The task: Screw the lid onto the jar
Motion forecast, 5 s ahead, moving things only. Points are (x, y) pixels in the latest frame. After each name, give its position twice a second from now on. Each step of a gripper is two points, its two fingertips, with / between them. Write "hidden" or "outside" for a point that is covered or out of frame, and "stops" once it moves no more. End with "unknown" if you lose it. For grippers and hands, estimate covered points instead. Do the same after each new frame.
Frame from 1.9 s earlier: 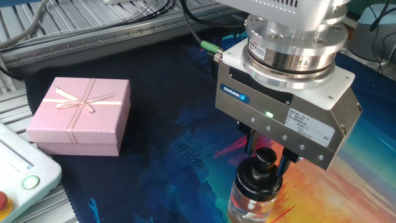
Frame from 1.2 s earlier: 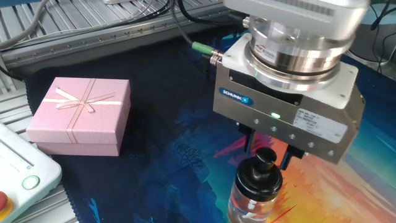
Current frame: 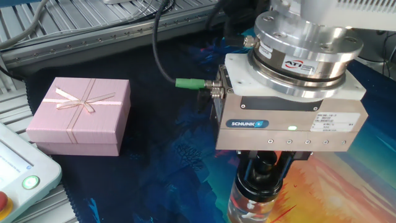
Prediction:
Schunk parallel gripper: (245, 178)/(281, 180) (247, 177)/(282, 175) (250, 174)/(283, 170) (252, 174)/(284, 169) (252, 176)/(282, 171) (252, 176)/(278, 172) (253, 177)/(275, 174) stops

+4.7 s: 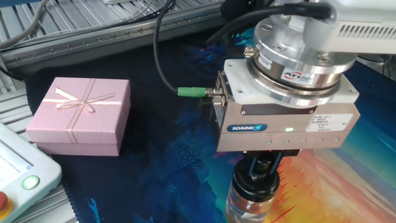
black lid with knob: (256, 177) (255, 177) (255, 177) (255, 179) (255, 180) (255, 182) (254, 184) (253, 185) (252, 186) (250, 192) (251, 193)
clear jar: (249, 204) (248, 204) (248, 204) (248, 206) (249, 206) (248, 208) (248, 209) (247, 210) (246, 211) (245, 215) (245, 216)
Schunk parallel gripper: (250, 174)/(273, 173) (248, 173)/(272, 174) (248, 173)/(272, 175) (247, 174)/(270, 178) (246, 174)/(270, 179) (245, 175)/(269, 182) (244, 175)/(267, 184) (242, 175)/(264, 186) (240, 175)/(262, 188) (239, 179)/(259, 195) (239, 181)/(259, 198)

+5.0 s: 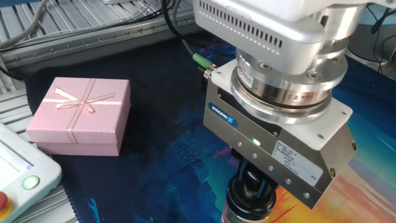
Schunk parallel gripper: (239, 181)/(259, 198) (239, 181)/(265, 196) (239, 181)/(272, 194) (239, 181)/(279, 193) (245, 190)/(283, 195) (243, 195)/(279, 196) (241, 194)/(277, 194) (245, 192)/(276, 190) (249, 190)/(272, 188) (247, 189)/(270, 188) (245, 188)/(268, 189)

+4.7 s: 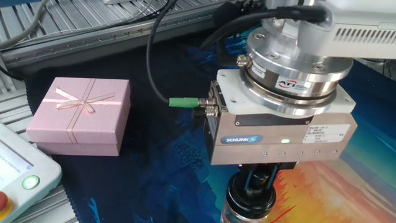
Schunk parallel gripper: (246, 188)/(269, 188) (244, 187)/(268, 189) (241, 183)/(265, 187) (239, 179)/(263, 185) (238, 180)/(261, 188) (236, 181)/(258, 191) (233, 181)/(255, 195) (231, 181)/(255, 195) (228, 179)/(258, 195) (225, 177)/(262, 194) (227, 180)/(265, 193)

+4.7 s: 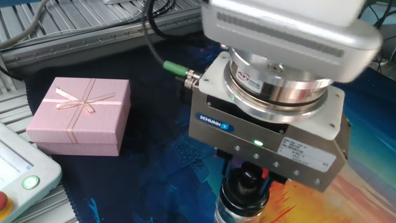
Schunk parallel gripper: (224, 177)/(263, 194) (229, 182)/(267, 193) (234, 188)/(270, 192) (238, 188)/(265, 190) (239, 187)/(262, 187) (237, 186)/(261, 186) (236, 184)/(260, 186) (235, 182)/(259, 186) (232, 183)/(256, 189) (230, 185)/(252, 193) (227, 184)/(249, 195)

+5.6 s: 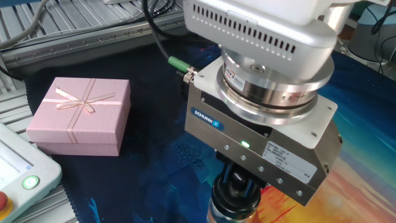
black lid with knob: (236, 193) (234, 192) (233, 189) (231, 185) (229, 182) (229, 181) (231, 182) (231, 183) stops
clear jar: (231, 216) (230, 216) (228, 214) (227, 211) stops
Schunk parallel gripper: (225, 183)/(246, 197) (222, 181)/(243, 196) (222, 178)/(242, 193) (219, 175)/(240, 189) (218, 172)/(240, 184) (218, 172)/(241, 184) (220, 173)/(242, 184) (218, 171)/(244, 185) (212, 168)/(247, 186) (214, 170)/(248, 185) (219, 174)/(247, 184)

